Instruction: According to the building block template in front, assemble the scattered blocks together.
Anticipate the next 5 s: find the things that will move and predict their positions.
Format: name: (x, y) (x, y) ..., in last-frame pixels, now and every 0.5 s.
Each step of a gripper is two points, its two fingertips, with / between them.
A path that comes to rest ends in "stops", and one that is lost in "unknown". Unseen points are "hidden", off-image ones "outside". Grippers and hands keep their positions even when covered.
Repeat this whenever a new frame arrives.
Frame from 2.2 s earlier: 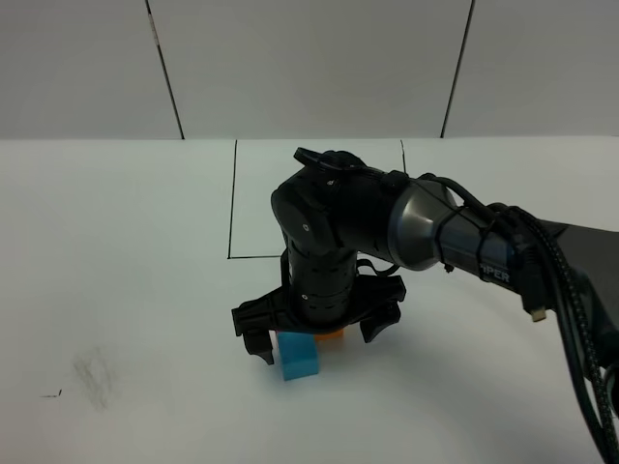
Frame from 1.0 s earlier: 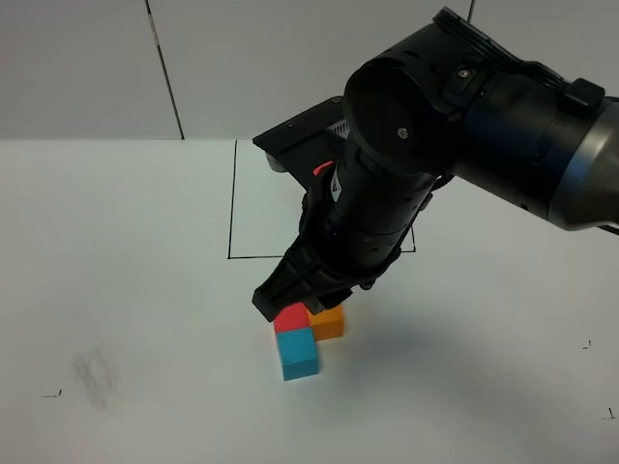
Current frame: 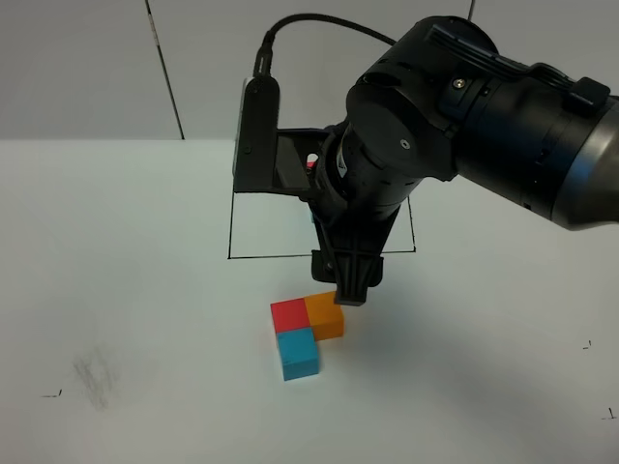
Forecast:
black gripper: (347, 298)/(341, 270) (340, 328)/(332, 295) (351, 340)/(341, 303) (351, 339)/(341, 302) (345, 336)/(335, 299) (339, 333)/(329, 297) (344, 328)/(335, 293) (344, 330)/(334, 294) (341, 333)/(331, 297) (340, 339)/(330, 301) (339, 342)/(330, 304)

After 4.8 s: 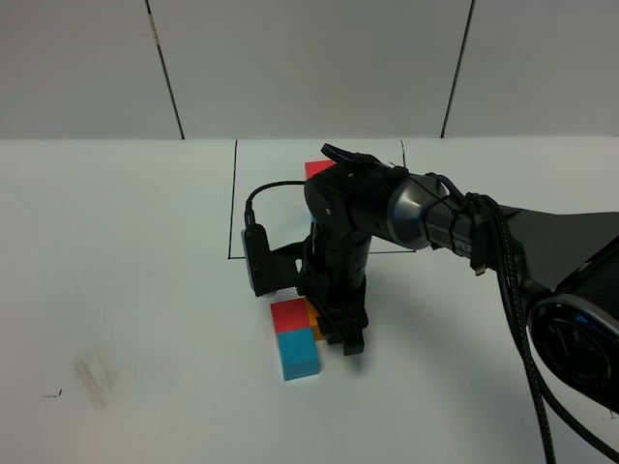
blue block: (298, 354) (299, 354) (298, 353) (299, 352) (301, 349) (300, 341) (310, 331) (315, 326) (316, 320) (315, 326) (310, 326)
red block: (291, 323) (291, 323) (291, 322) (293, 321) (295, 318) (294, 309) (305, 300) (311, 295) (313, 290) (313, 296) (309, 296)
orange block: (324, 316) (325, 316) (325, 316) (326, 315) (329, 313) (328, 305) (338, 296) (345, 291) (346, 288) (345, 296) (342, 295)
black gripper: (339, 343)/(330, 304) (339, 340)/(331, 304) (339, 340)/(331, 304) (340, 339)/(333, 304) (343, 335)/(336, 300) (343, 325)/(337, 291) (352, 317)/(347, 283) (358, 313)/(353, 279) (360, 309)/(356, 275) (357, 319)/(355, 284) (354, 320)/(352, 285)

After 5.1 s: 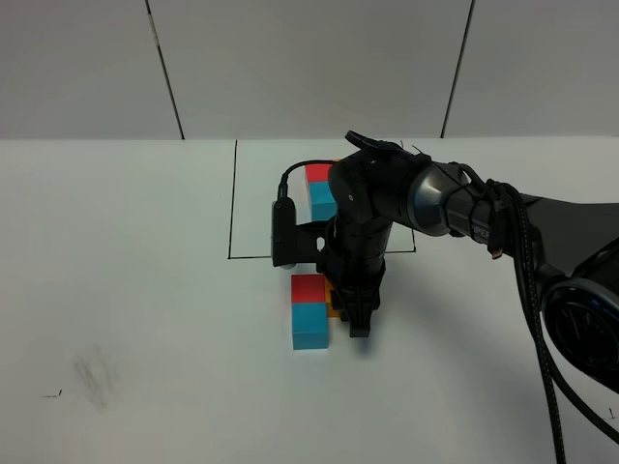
black gripper: (353, 320)/(351, 285) (353, 320)/(351, 285) (352, 327)/(350, 281) (363, 331)/(360, 276) (377, 312)/(372, 259) (421, 235)/(415, 191) (525, 142)/(519, 106) outside outside outside outside

